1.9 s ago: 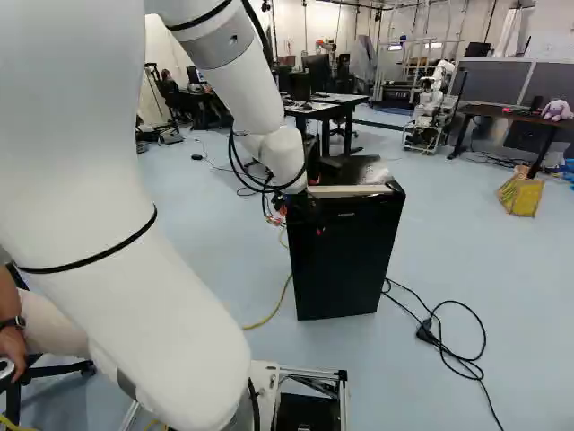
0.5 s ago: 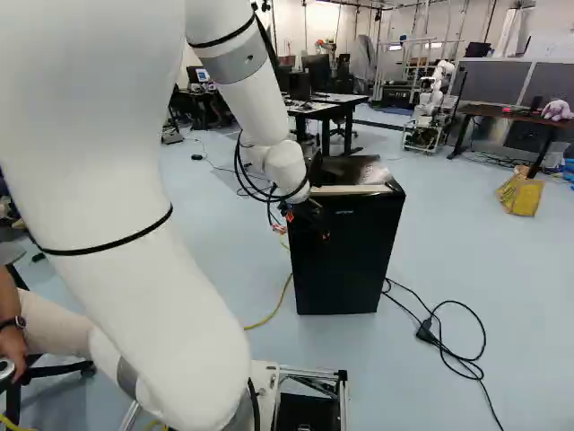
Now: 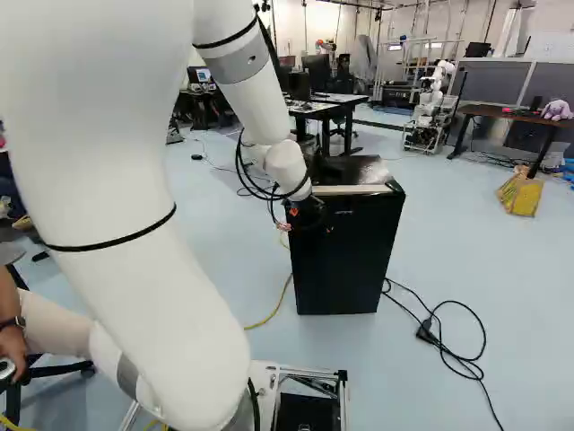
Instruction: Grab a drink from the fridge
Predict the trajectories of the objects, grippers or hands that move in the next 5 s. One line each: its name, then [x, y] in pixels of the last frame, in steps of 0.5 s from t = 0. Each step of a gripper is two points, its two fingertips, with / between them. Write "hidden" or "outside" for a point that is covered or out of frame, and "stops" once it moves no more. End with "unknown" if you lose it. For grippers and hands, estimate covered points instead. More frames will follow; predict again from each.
robot's right gripper: [299, 216]/[331, 231] [300, 213]/[331, 227] [300, 211]/[331, 224] [298, 216]/[330, 230] [300, 214]/[334, 228] [298, 201]/[334, 210] [298, 182]/[335, 185] [298, 172]/[335, 174] [295, 177]/[330, 177] [298, 181]/[331, 181] [301, 177]/[332, 177]

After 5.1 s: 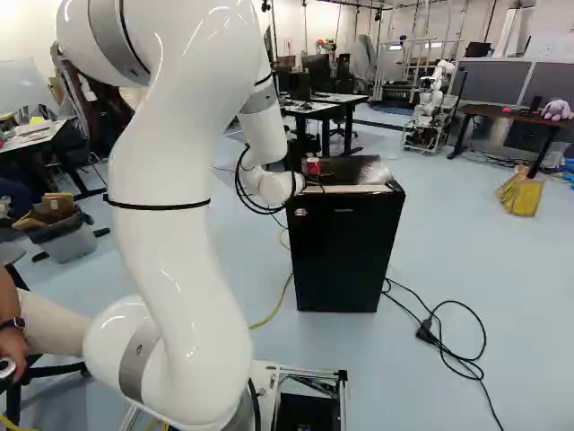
red soda can: [313, 171] [313, 171] [313, 171] [313, 168] [311, 165] [308, 164] [306, 162] [293, 168] [279, 178] [268, 189] [265, 195]
robot's right gripper: [301, 176]/[332, 176] [301, 174]/[332, 176] [305, 173]/[329, 177] [312, 172]/[323, 174] [312, 164]/[323, 166] [310, 164]/[322, 166] [303, 166]/[316, 168] [292, 172]/[305, 173] [277, 183]/[291, 184] [267, 194]/[281, 195] [262, 201]/[277, 202]

